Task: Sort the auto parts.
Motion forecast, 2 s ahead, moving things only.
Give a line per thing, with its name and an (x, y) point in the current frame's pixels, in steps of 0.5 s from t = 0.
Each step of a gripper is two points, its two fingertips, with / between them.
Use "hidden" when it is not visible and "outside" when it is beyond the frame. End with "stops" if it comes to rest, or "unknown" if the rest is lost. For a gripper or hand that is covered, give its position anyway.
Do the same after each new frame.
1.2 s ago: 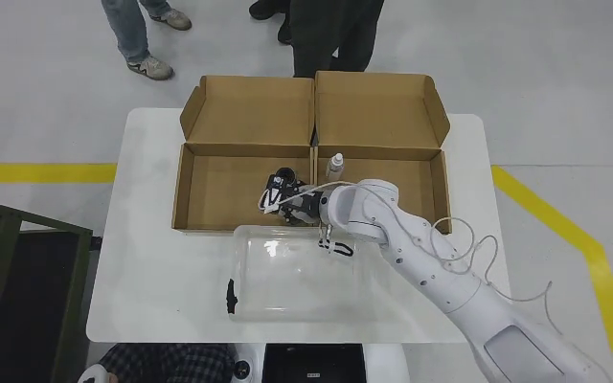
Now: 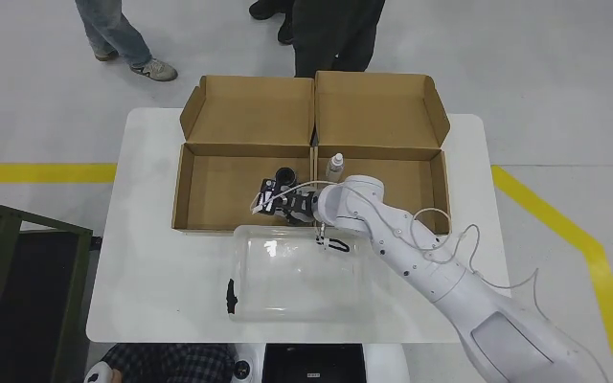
robot's right gripper: (276, 211)/(280, 196) (272, 215)/(278, 192) (263, 213)/(269, 185) (294, 210)/(306, 179) (369, 219)/(400, 179)

